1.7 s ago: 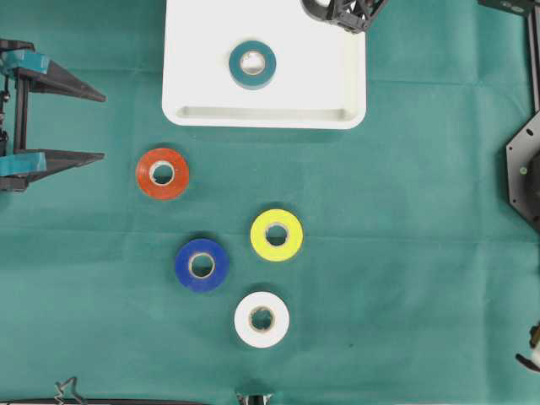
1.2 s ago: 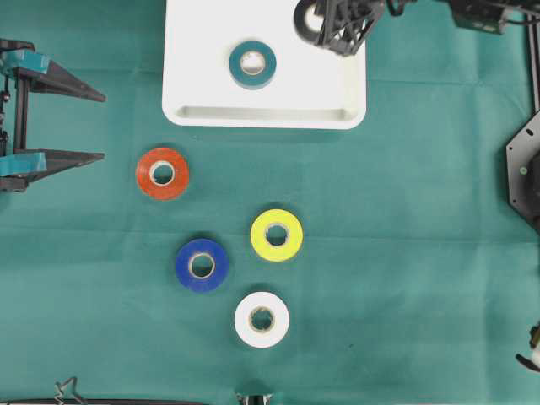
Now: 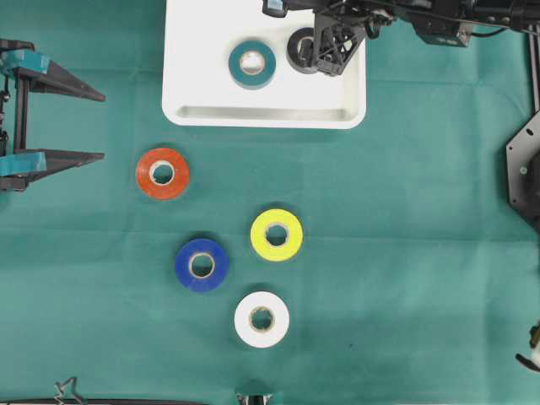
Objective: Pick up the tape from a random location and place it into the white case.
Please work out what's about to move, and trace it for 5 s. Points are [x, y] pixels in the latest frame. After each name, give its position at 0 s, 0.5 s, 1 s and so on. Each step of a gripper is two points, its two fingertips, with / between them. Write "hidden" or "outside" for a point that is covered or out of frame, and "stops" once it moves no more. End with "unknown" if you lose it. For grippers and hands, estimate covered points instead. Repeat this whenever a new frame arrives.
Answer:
robot's left gripper: [105, 95]/[101, 164] [105, 95]/[101, 164] [105, 95]/[101, 164] [105, 95]/[101, 164] [105, 95]/[101, 164] [104, 95]/[101, 164] [104, 95]/[100, 164] [104, 96]/[100, 165] [104, 96]/[100, 164] [105, 116]/[95, 184] [99, 164]/[77, 232]
robot's right gripper: [298, 50]/[316, 1] [306, 24]/outside [316, 3]/outside [283, 91]/[294, 30] [294, 114]/[302, 51] [359, 121]/[368, 53] [404, 151]/[408, 88] [404, 161]/[406, 101] stops

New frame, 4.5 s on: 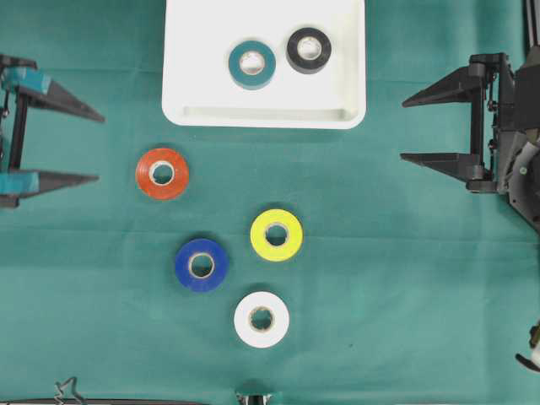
robot's left gripper: [105, 115]/[95, 183] [99, 164]/[77, 232] [104, 166]/[81, 234] [161, 192]/[137, 260] [205, 204]/[183, 272] [201, 205]/[180, 271] [203, 201]/[182, 266] [204, 199]/[182, 264] [203, 199]/[182, 264] [205, 200]/[184, 265] [211, 208]/[192, 267]

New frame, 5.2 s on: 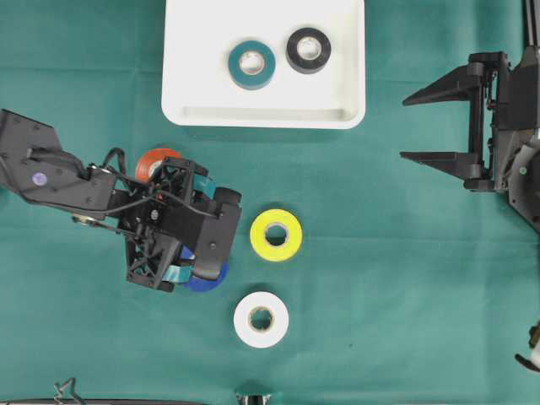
blue tape roll: [202, 265] [202, 265] [202, 265] [200, 262] [196, 257] [189, 254] [180, 251] [178, 249] stops
robot's left gripper: [214, 211]/[195, 268] [214, 216]/[197, 268] [215, 218]/[198, 268] [211, 236]/[207, 250] [204, 234]/[200, 247] [201, 227]/[196, 243] [188, 218]/[182, 236] stops

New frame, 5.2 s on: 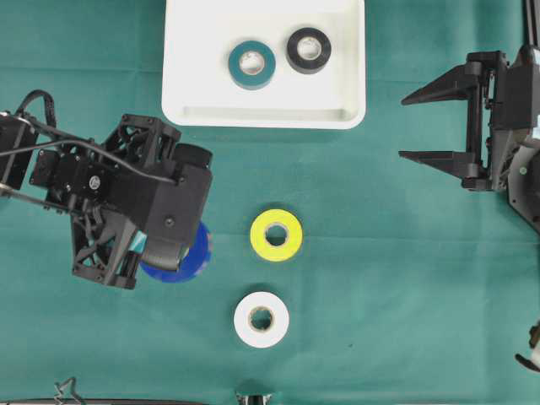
blue tape roll: [175, 247] [192, 153] [183, 46] [178, 34] [174, 21] [203, 14] [214, 12] [214, 12] [214, 18] [213, 29] [210, 40]
robot's left gripper: [187, 214]/[181, 232] [197, 120]/[196, 138] [178, 16]/[182, 33] outside/[171, 4] outside/[171, 4] outside outside outside outside [206, 3]/[211, 17] [203, 20]/[209, 32]

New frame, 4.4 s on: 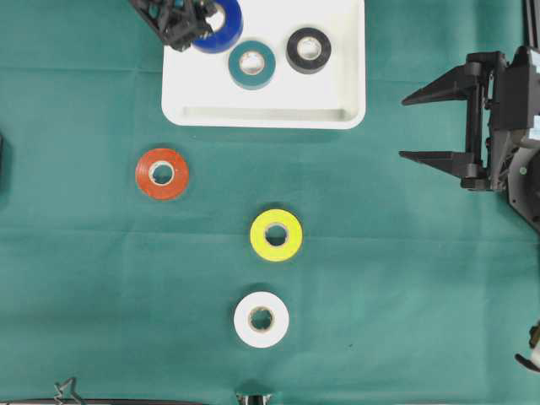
blue tape roll: [214, 25] [209, 40] [211, 42] [211, 45] stops
robot's left gripper: outside/[212, 9] [202, 16]/[207, 29] [207, 19]/[212, 32] outside/[218, 47] outside/[217, 48] outside/[220, 36] outside/[225, 35] [233, 61]/[235, 120] [240, 96]/[236, 157] [216, 83]/[212, 149] [165, 64]/[163, 138]

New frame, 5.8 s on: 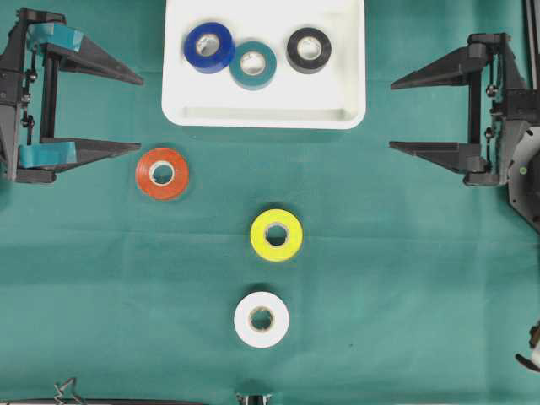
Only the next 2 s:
robot's left gripper: [144, 78]/[137, 155] [146, 88]/[139, 164] [144, 101]/[137, 173] stops

